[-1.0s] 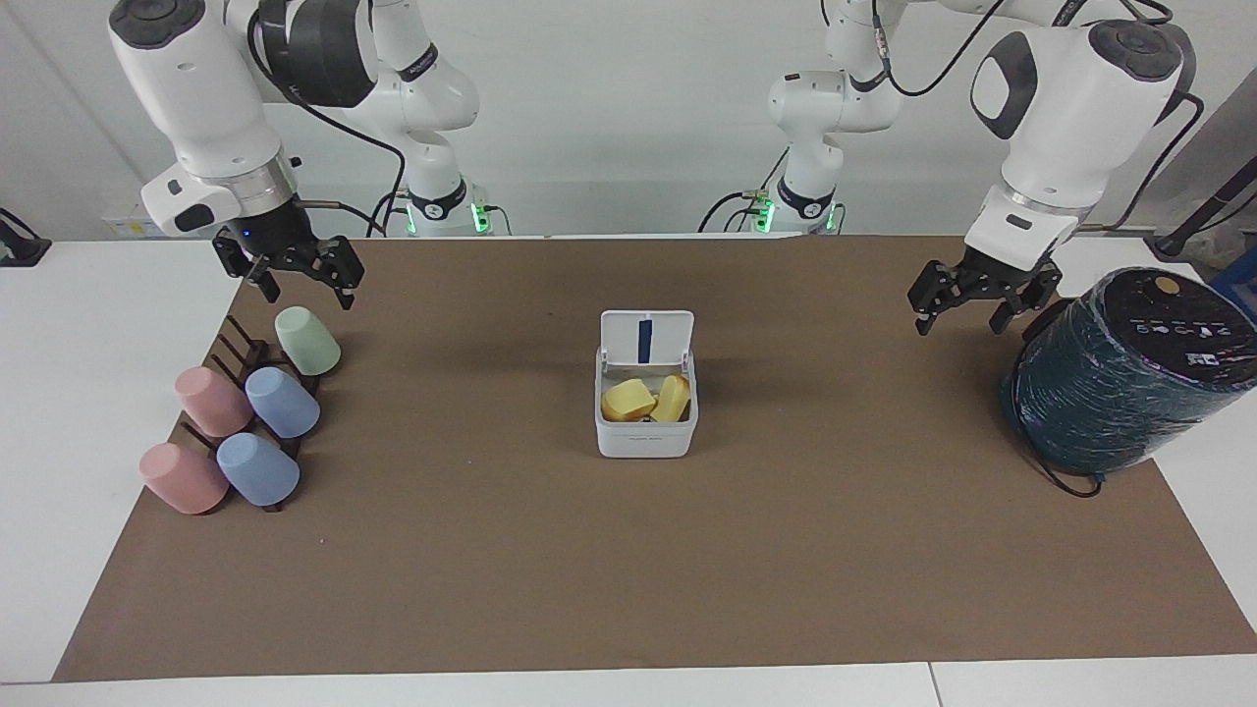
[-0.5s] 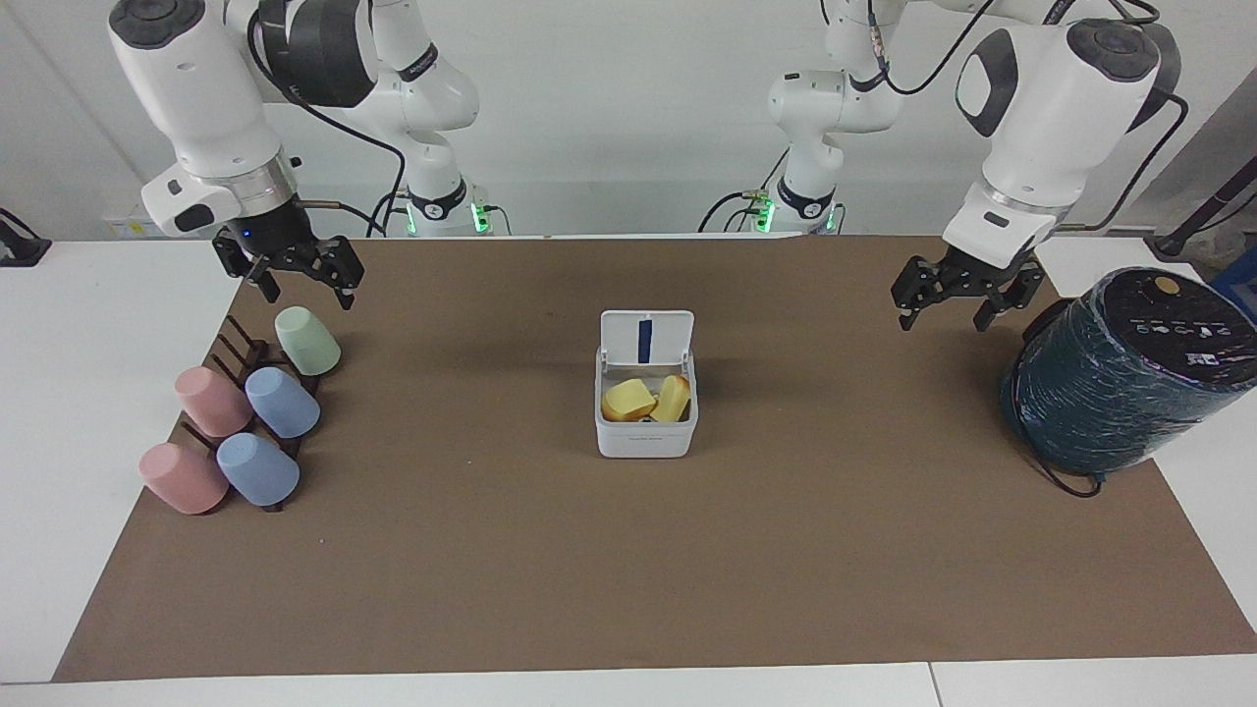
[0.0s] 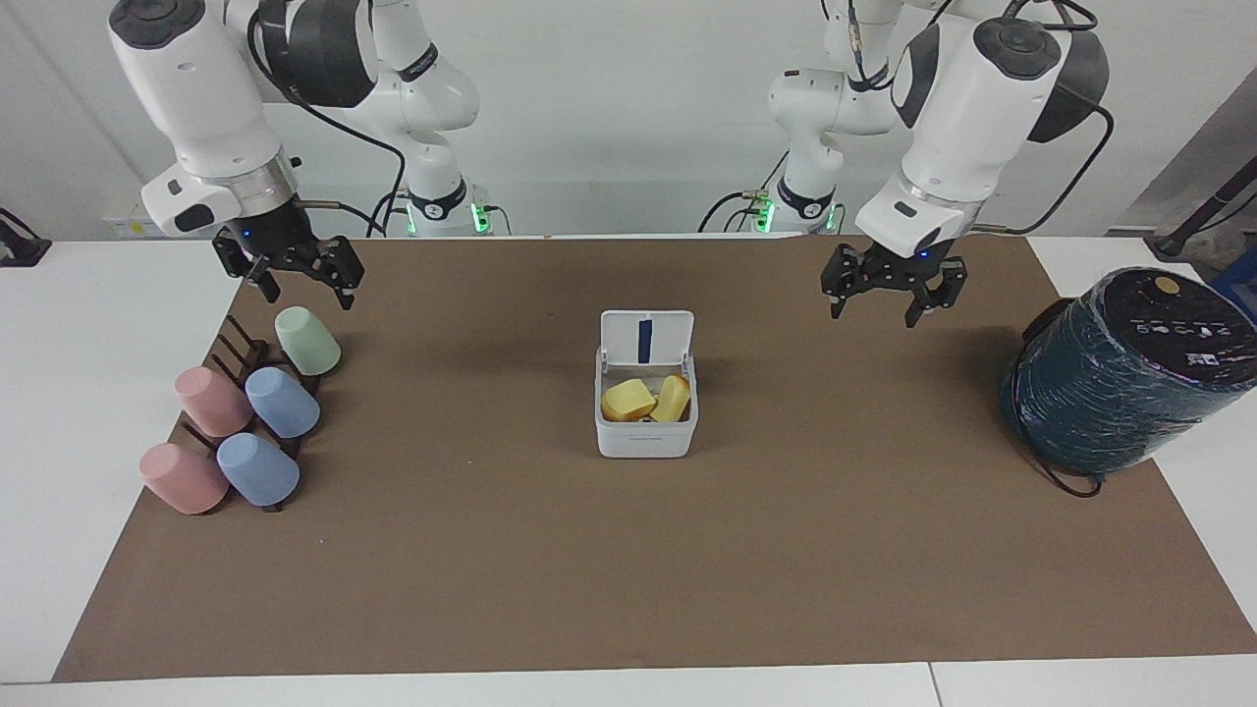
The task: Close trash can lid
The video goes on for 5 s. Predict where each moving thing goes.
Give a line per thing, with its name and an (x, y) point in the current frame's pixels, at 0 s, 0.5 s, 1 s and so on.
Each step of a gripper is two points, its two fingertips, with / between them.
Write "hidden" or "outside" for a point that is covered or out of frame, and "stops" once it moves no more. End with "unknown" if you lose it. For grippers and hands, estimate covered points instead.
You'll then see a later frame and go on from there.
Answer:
white trash can lid: (646, 338) (646, 338) (646, 338) (646, 338) (646, 347) (644, 359) (644, 376) stops
right gripper: (835, 318)/(911, 326) (733, 287)/(782, 293) (675, 271)/(692, 273) (638, 285)/(648, 285) (625, 327)/(635, 327) (638, 361)/(646, 363) (635, 386)/(642, 388) (661, 416)/(669, 418) (662, 419)/(670, 421) (658, 419)/(666, 421) (651, 415)/(659, 417)

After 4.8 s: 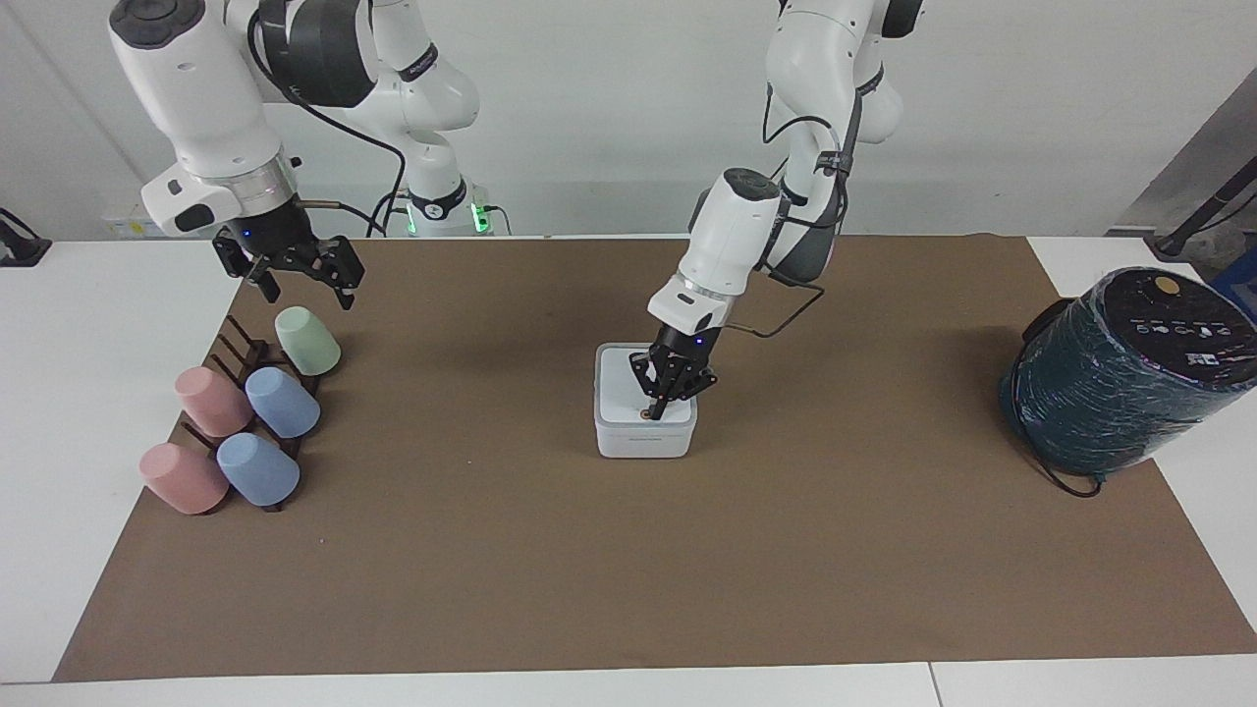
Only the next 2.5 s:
right gripper: (650, 416)/(658, 418) (653, 411)/(661, 413) (668, 405)/(676, 407) (760, 395)/(767, 397) (872, 364)/(888, 367) (913, 328)/(945, 332)

